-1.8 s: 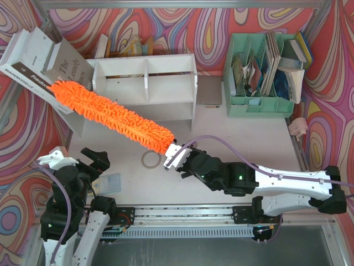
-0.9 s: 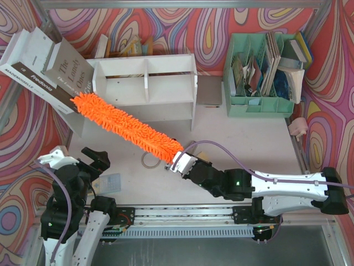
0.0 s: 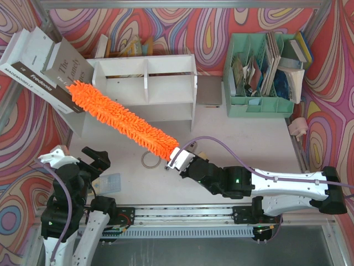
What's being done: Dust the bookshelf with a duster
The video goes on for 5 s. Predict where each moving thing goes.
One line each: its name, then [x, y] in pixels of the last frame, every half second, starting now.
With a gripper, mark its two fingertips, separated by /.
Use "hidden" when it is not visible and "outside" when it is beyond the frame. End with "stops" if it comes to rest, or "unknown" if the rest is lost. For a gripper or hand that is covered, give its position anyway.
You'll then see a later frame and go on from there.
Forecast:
orange fluffy duster: [129, 124] [122, 105] [102, 104] [101, 111] [93, 114] [94, 115] [95, 115] [97, 115] [93, 116] [95, 116] [98, 116]
robot's left gripper: [89, 164]/[106, 152] [89, 164]/[106, 152] [89, 164]/[106, 152] [89, 164]/[106, 152] [80, 168]/[95, 153] stops
robot's right gripper: [184, 160]/[187, 155] [172, 155]/[176, 151] [132, 165]/[137, 162] [120, 171]/[126, 168] [115, 175]/[120, 172] [116, 176]/[122, 174] [113, 179]/[118, 175] [118, 174]/[123, 171] [114, 177]/[119, 175] stops

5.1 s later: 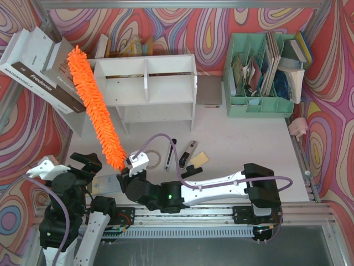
orange fluffy duster: [99, 115] [95, 115] [98, 113] [84, 110] [97, 106] [90, 90] [81, 76] [90, 77] [102, 72] [124, 49] [135, 33]
grey book titled The Lonely Ones: [71, 74] [71, 74] [71, 74] [71, 74] [71, 74] [71, 74] [71, 74] [71, 74] [72, 74] [79, 74] [82, 74]
robot's right gripper: [118, 175]/[123, 173] [114, 179]/[120, 175] [118, 172]/[123, 170] [109, 175]/[114, 171] [117, 165]/[122, 163] [133, 144]/[138, 140] [157, 115]/[161, 109] [166, 107]/[168, 101] [170, 103]/[173, 97] [181, 79]/[184, 73] [182, 76]/[187, 70]

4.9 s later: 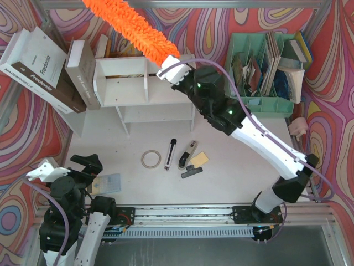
orange fluffy duster: [137, 32] [129, 39] [121, 46] [120, 33] [137, 54] [147, 81] [132, 98] [105, 63] [82, 62] [71, 68] [71, 67]
grey book titled The Lonely Ones: [82, 74] [82, 74] [82, 74] [82, 74] [82, 74] [82, 74] [72, 74] stops
robot's right gripper: [182, 71]/[186, 66] [179, 97]/[182, 91] [176, 98]/[178, 92] [168, 72]/[171, 67] [195, 85]/[200, 80] [200, 118]/[203, 113] [187, 129]/[190, 123] [176, 100]/[180, 94] [159, 91]/[161, 84] [149, 90]/[151, 83] [147, 87]/[148, 80]

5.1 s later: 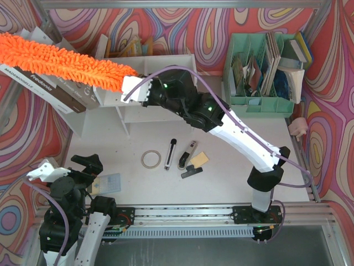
orange fluffy duster: [71, 65] [84, 53] [106, 35] [92, 35] [75, 62] [72, 67] [79, 56] [104, 23] [124, 11] [136, 32] [146, 71]
grey book titled The Lonely Ones: [71, 74] [71, 74] [71, 74] [71, 74] [71, 74] [71, 74] [71, 74] [78, 74] [82, 74] stops
robot's right gripper: [148, 86]/[150, 79] [153, 81]/[155, 75] [164, 61]/[167, 55] [158, 69]/[162, 62] [151, 89]/[154, 82] [147, 94]/[149, 87] [150, 85]/[153, 79] [164, 54]/[167, 48] [166, 53]/[171, 48] [171, 78]/[178, 74] [155, 137]/[161, 136]

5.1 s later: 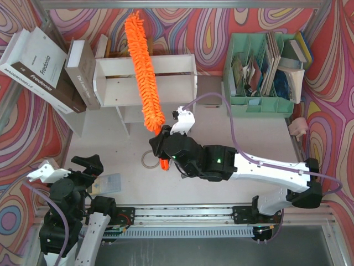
orange fluffy duster: [147, 82] [121, 91] [97, 100] [112, 99] [131, 92] [103, 99] [122, 93] [138, 84] [123, 89] [120, 94] [146, 83]
grey book titled The Lonely Ones: [82, 74] [78, 73] [72, 74] stops
robot's right gripper: [151, 140]/[157, 140] [120, 152]/[125, 152] [106, 155]/[112, 155] [112, 153]/[118, 153] [129, 146]/[135, 146] [105, 153]/[111, 153] [116, 152]/[122, 152] [139, 139]/[145, 140] [115, 143]/[121, 144] [117, 150]/[123, 150] [141, 138]/[146, 139]

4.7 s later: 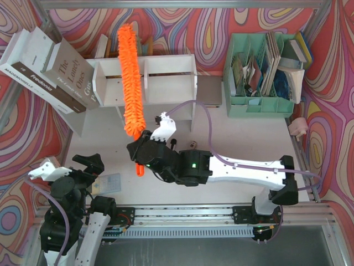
orange fluffy duster: [132, 91] [149, 81] [133, 88] [151, 84] [147, 81] [155, 77] [171, 74] [170, 72] [152, 81] [162, 83] [159, 84]
robot's right gripper: [129, 146]/[135, 146] [143, 139]/[149, 140] [130, 144]/[135, 145] [150, 139]/[155, 141] [151, 135]/[156, 137] [138, 141]/[143, 142] [153, 136]/[158, 137] [162, 126]/[167, 128] [144, 139]/[150, 139] [158, 133]/[163, 135] [142, 138]/[148, 139]

